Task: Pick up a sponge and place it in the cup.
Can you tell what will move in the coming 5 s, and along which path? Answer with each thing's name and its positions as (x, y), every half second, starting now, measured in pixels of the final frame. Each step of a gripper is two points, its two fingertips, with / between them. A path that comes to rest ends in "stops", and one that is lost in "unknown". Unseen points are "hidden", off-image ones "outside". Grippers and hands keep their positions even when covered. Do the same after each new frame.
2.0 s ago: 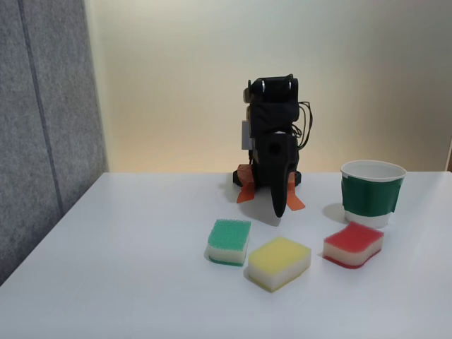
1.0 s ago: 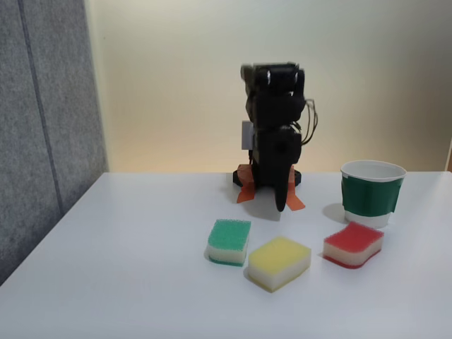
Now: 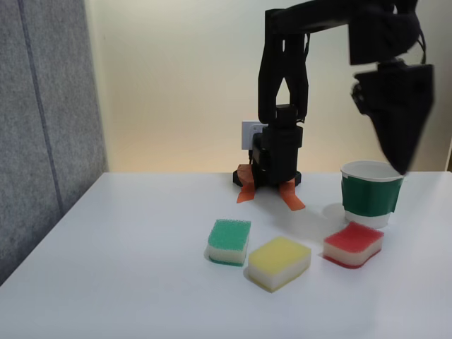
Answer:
red and white sponge: (353, 245) (353, 245) (353, 245) (353, 245) (355, 241) (360, 230) (383, 184) (401, 140) (392, 135) (389, 138) (379, 145)
black gripper: (400, 172)/(403, 174) (381, 213)/(387, 215) (361, 215)/(390, 229) (340, 218)/(393, 242) (332, 220)/(388, 248) (341, 220)/(370, 240) (365, 182)/(386, 195) (383, 141)/(405, 151) (376, 135)/(397, 145) (374, 137)/(393, 148) (362, 142)/(385, 155)

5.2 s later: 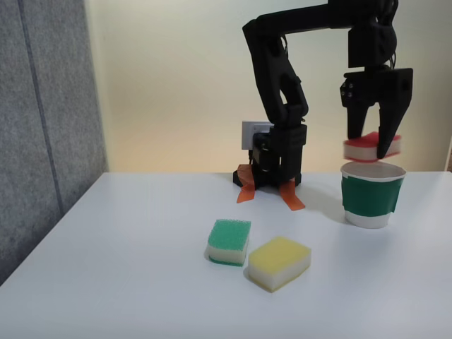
red and white sponge: (372, 147) (374, 176) stops
black gripper: (354, 143)/(381, 157) (343, 144)/(383, 155) (356, 147)/(359, 148) (309, 179)/(311, 181) (282, 202)/(284, 204) (278, 213)/(280, 215) stops

